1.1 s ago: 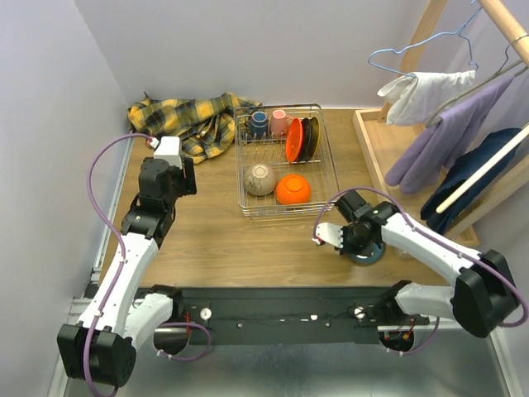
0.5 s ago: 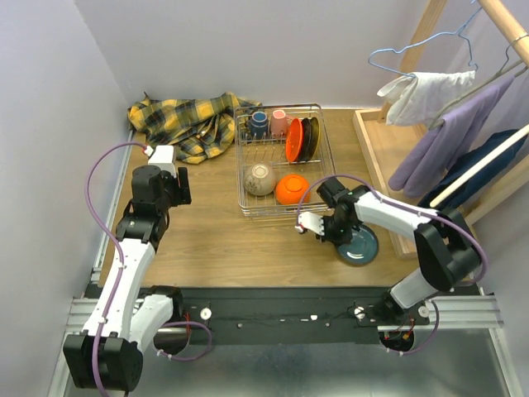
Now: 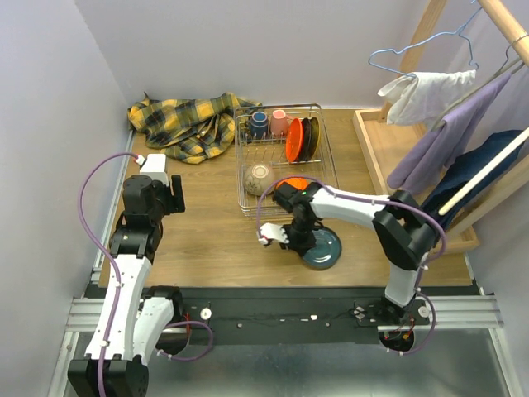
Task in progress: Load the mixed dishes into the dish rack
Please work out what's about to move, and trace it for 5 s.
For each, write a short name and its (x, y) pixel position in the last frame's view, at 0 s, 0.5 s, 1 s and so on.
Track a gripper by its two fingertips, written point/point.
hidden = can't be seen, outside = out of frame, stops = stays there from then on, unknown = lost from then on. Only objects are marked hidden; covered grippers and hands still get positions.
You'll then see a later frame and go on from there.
dark teal plate: (320, 247) (280, 252) (271, 252) (271, 252) (271, 252) (270, 253) (268, 256) (270, 254) (269, 247) (263, 211) (257, 169)
robot's left gripper: (155, 192)/(179, 191) (162, 197)/(186, 197) (231, 225)/(241, 226) (246, 247)/(252, 247) (250, 246)/(252, 246) (250, 247)/(250, 247) (249, 248)/(249, 248) (252, 246)/(252, 246) (250, 242)/(251, 242) (230, 204)/(238, 213) (197, 182)/(210, 188)
robot's right gripper: (301, 254)/(301, 254) (252, 255)/(252, 255) (280, 231)/(296, 213) (302, 235)/(325, 233) (298, 245)/(314, 247) (295, 244)/(309, 247) (284, 244)/(295, 246) (283, 244)/(290, 245) (287, 243)/(287, 243) (279, 210)/(279, 210) (285, 126)/(285, 126)

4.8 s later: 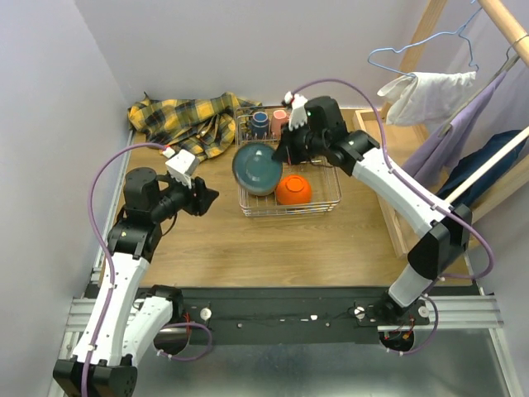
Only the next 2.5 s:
robot's left gripper: (206, 184)/(218, 191) (192, 186)/(206, 189) (193, 191)/(207, 194) (195, 197)/(208, 199) (193, 198)/(206, 200) (187, 186)/(211, 189)
robot's right gripper: (275, 157)/(275, 157) (304, 121)/(304, 121) (305, 120)/(305, 120) (304, 125)/(304, 125) (291, 139)/(296, 138) (274, 138)/(302, 130)

